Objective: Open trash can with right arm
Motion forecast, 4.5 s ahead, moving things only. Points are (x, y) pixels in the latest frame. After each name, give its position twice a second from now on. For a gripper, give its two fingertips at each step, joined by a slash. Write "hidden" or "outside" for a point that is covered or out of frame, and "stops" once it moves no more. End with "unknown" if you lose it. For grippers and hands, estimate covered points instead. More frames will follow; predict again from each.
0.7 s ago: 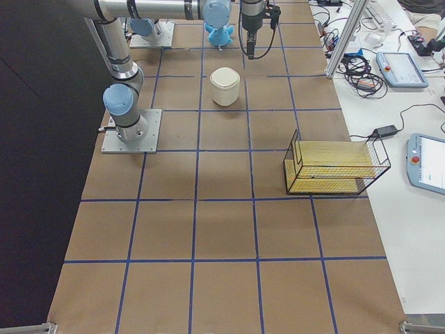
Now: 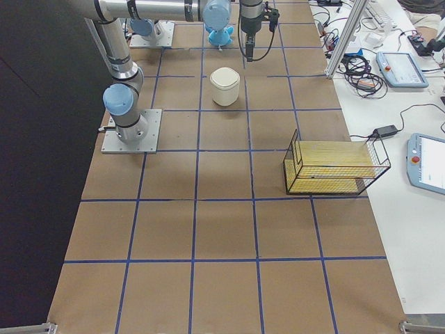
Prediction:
black robot gripper: (250, 62)/(250, 61) (245, 64)/(245, 63) (240, 67)/(240, 65) (234, 69)/(234, 68) (229, 72)/(229, 70) (230, 72)/(230, 70) (231, 72)/(231, 70) (233, 70)/(233, 69) (238, 64)/(238, 62) (243, 57)/(243, 56)

